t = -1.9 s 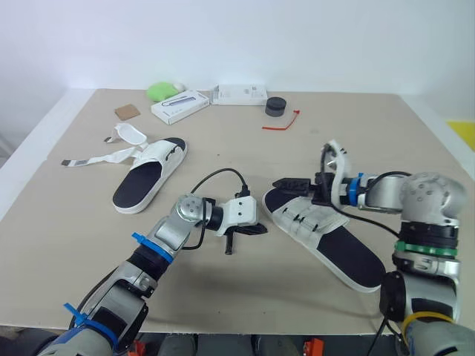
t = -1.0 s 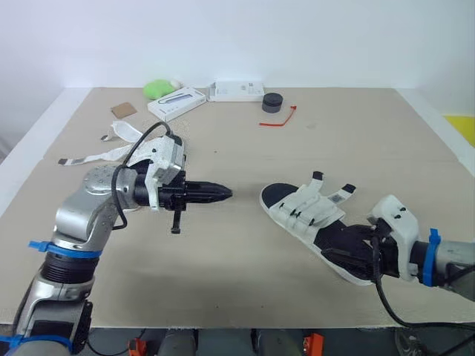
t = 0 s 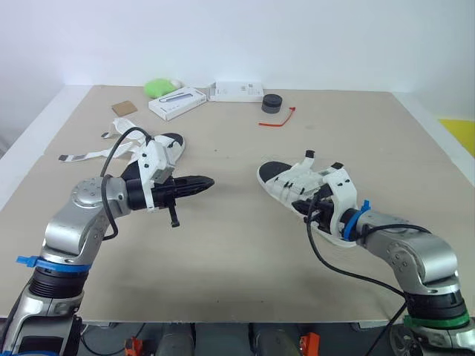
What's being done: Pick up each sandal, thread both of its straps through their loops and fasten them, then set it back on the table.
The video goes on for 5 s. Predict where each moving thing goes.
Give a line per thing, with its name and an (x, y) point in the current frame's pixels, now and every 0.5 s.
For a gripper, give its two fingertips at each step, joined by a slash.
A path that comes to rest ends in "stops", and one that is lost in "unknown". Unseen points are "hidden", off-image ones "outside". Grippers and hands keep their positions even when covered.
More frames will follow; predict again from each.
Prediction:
white and black sandal: (308, 202) (361, 183) (382, 174) (384, 174) (388, 174) stops
white and black sandal: (145, 166) (139, 168) (138, 168) (141, 167) (145, 166) (149, 162) (154, 156) (158, 149) (163, 147) (182, 167) (202, 188)
left gripper: (215, 180)/(215, 182) (210, 168)/(210, 170) (202, 158)/(203, 160) (183, 155)/(188, 158) (158, 157)/(169, 161) (146, 155)/(162, 159) (156, 146)/(171, 150) (166, 138)/(180, 142) (174, 133)/(186, 137) (193, 163)/(201, 168) (212, 192)/(217, 199)
right gripper: (304, 196)/(292, 204) (346, 168)/(335, 174) (366, 163)/(353, 173) (345, 169)/(331, 183) (306, 172)/(293, 187) (279, 172)/(267, 189) (271, 170)/(258, 188) (263, 167)/(249, 187) (263, 166)/(249, 185) (267, 178)/(257, 190) (270, 189)/(265, 196)

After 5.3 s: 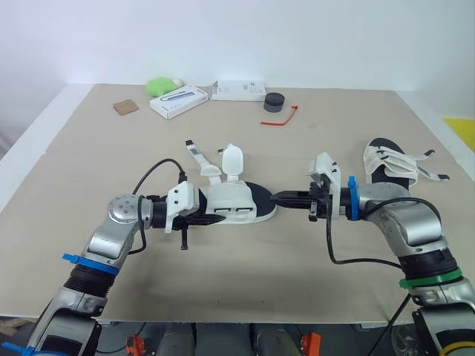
white and black sandal: (390, 174) (387, 173) (385, 172) (379, 173) (373, 173) (367, 174) (363, 172) stops
white and black sandal: (214, 200) (223, 206) (233, 211) (230, 212) (227, 212) (224, 212) (220, 213) (219, 214) (218, 215) stops
left gripper: (223, 210)/(226, 218) (232, 216)/(234, 224) (240, 222)/(243, 230) (226, 214)/(229, 227) (212, 205)/(215, 224) (202, 192)/(203, 204) (215, 174)/(202, 183) (216, 167)/(210, 173) (219, 182)/(216, 186) (223, 203)/(222, 206) (227, 223)/(227, 225)
right gripper: (272, 196)/(270, 199) (263, 204)/(262, 209) (255, 211)/(255, 219) (252, 212)/(252, 220) (250, 213)/(250, 220) (247, 213)/(248, 221) (243, 214)/(244, 221) stops

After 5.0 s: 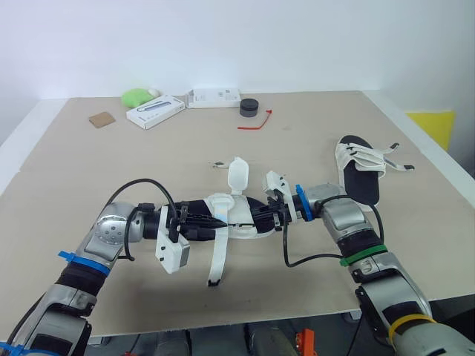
left gripper: (227, 223)/(227, 225) (197, 244)/(198, 266) (211, 260)/(214, 278) (223, 268)/(225, 275) (228, 222)/(228, 225) (234, 196)/(234, 198) (233, 215)/(232, 217) (234, 220)/(234, 222) (236, 222)/(236, 224) (236, 232)/(236, 234) (233, 222)/(242, 254)

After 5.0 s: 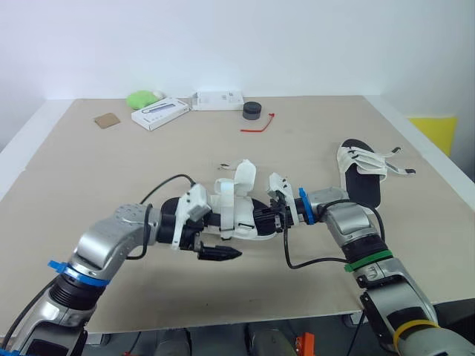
left gripper: (233, 222)/(242, 254) (205, 247)/(210, 283) (204, 244)/(211, 278) (219, 240)/(228, 269) (227, 250)/(231, 266) (228, 261)/(228, 264) (231, 249)/(230, 252) (243, 210)/(242, 213) (236, 188)/(231, 195) (231, 162)/(225, 172) (244, 158)/(234, 168)

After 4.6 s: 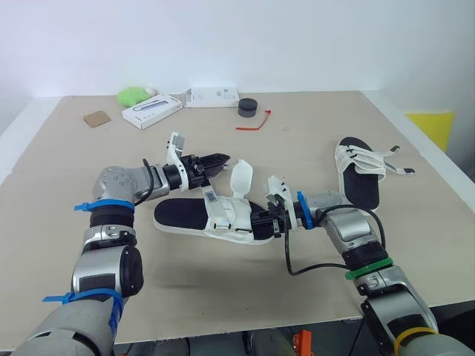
white and black sandal: (215, 217) (215, 217) (215, 217) (215, 217) (213, 222) (211, 229) stops
left gripper: (230, 156)/(224, 167) (247, 159)/(237, 168) (256, 156)/(244, 166) (251, 156)/(246, 162) (250, 199)/(249, 202) (233, 219)/(237, 230) (225, 229)/(225, 254) (234, 219)/(231, 233) (246, 197)/(233, 203) (259, 191)/(240, 199) (269, 196)/(256, 205)

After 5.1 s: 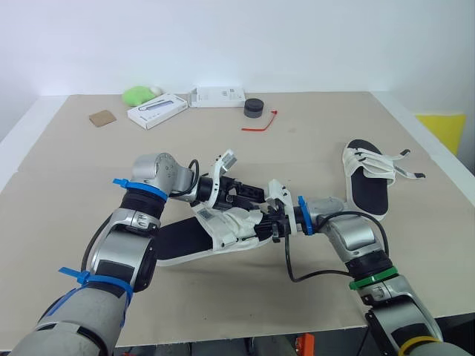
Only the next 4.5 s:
left gripper: (270, 197)/(259, 207) (268, 198)/(256, 207) (265, 200)/(252, 207) (258, 203)/(250, 208) (256, 201)/(253, 204) (263, 190)/(254, 194) (264, 189)/(249, 196) (269, 200)/(258, 208) (261, 205)/(254, 210) (265, 205)/(261, 208)

